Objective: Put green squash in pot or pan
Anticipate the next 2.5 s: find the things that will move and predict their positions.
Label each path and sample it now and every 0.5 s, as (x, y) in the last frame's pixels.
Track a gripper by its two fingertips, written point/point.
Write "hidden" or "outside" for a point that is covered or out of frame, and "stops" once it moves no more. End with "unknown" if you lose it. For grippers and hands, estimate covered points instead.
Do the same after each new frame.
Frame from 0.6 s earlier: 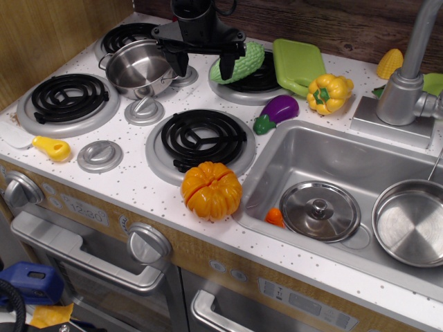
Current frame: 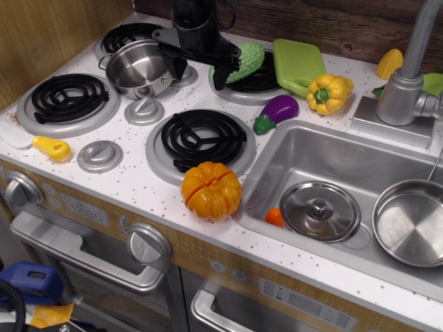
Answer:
bumpy green squash: (237, 63) (237, 63) (237, 63) (237, 62) (225, 52) (196, 26)
black robot gripper: (178, 79)/(219, 89) (193, 57)/(227, 75) (207, 47)/(235, 68) (219, 53)/(243, 72) (215, 48)/(236, 66) (187, 29)/(205, 46)

